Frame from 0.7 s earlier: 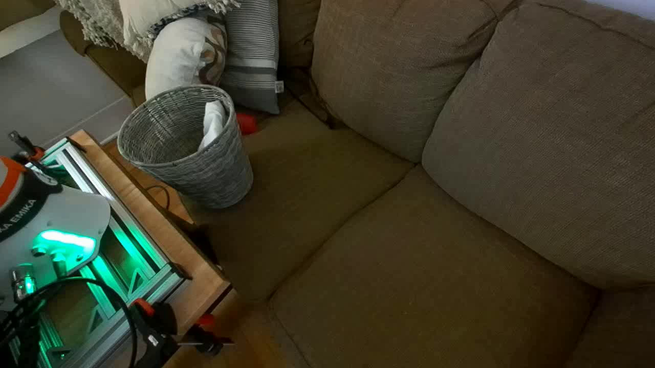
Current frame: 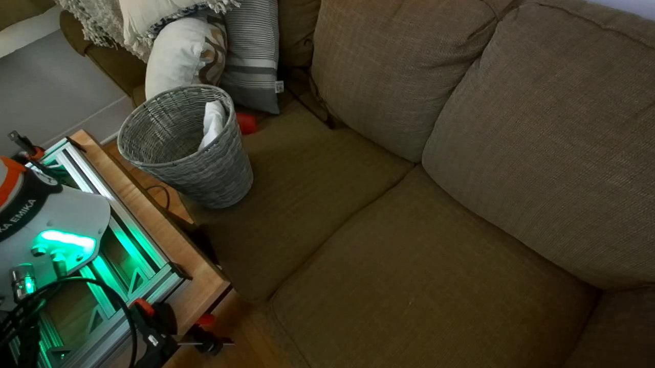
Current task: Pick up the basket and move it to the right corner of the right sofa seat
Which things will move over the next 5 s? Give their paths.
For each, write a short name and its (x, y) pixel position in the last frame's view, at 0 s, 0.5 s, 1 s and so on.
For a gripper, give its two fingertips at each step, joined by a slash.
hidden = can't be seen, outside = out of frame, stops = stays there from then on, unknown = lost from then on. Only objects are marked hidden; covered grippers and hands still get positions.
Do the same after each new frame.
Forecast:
gripper: outside outside (176, 39)/(125, 18) (183, 37)/(131, 18) (222, 74)/(176, 69) (240, 87)/(199, 86) (255, 94)/(218, 97) (263, 117)/(229, 120) (263, 111)/(235, 117) (247, 114)/(237, 116) (233, 117)/(230, 117)

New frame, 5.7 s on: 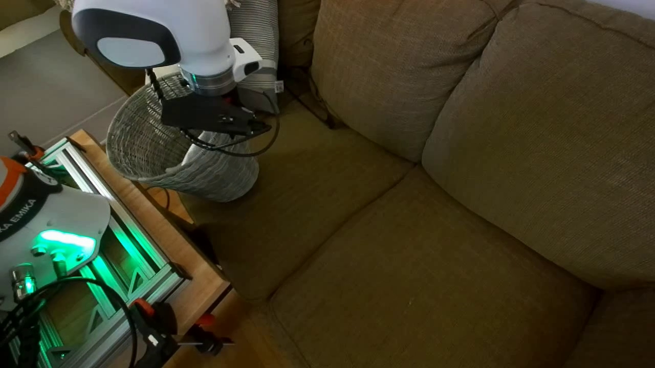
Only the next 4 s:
gray wicker basket: (182, 140) (205, 149) (237, 151) (283, 142) (330, 134) (382, 159) (434, 183) (455, 200) (457, 205)
white cloth: (202, 141) hidden hidden hidden hidden hidden hidden hidden (438, 228)
gripper: (233, 135)/(229, 135) (254, 139)/(250, 138) (269, 196)/(265, 193) (287, 182)/(283, 178) (353, 172)/(351, 167) (395, 222)/(395, 216) (423, 258)/(424, 253) (446, 266)/(452, 239) (398, 250)/(393, 201)

